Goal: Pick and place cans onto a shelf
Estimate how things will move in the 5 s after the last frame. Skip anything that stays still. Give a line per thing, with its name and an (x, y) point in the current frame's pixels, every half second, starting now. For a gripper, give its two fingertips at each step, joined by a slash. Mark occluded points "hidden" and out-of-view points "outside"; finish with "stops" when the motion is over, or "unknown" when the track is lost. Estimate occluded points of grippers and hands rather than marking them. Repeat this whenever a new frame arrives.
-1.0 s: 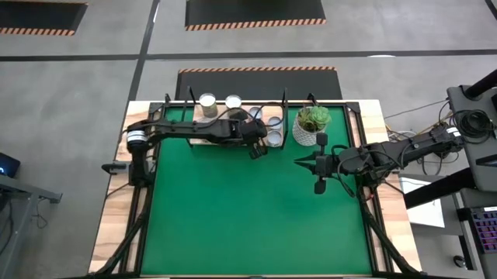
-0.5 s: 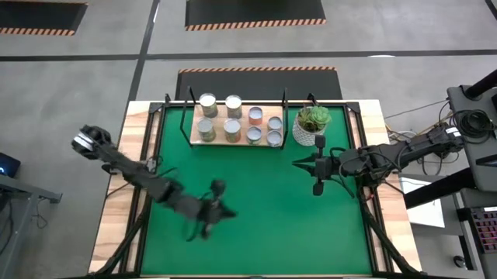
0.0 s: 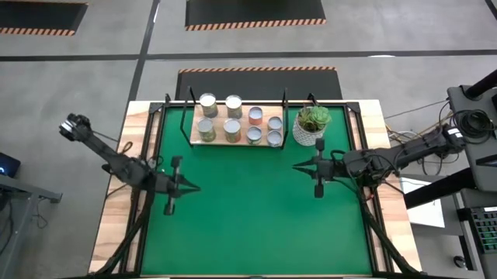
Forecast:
robot's left gripper: (202, 190)/(202, 190) (195, 177)/(195, 177) (199, 167)/(199, 167) (200, 161)/(200, 161) (201, 169)/(201, 169) stops
robot's right gripper: (291, 167)/(291, 167) (302, 162)/(302, 162) (313, 160)/(313, 159) (319, 159)/(319, 158) (317, 163)/(317, 162) (315, 160)/(315, 160) (327, 136)/(327, 135) stops

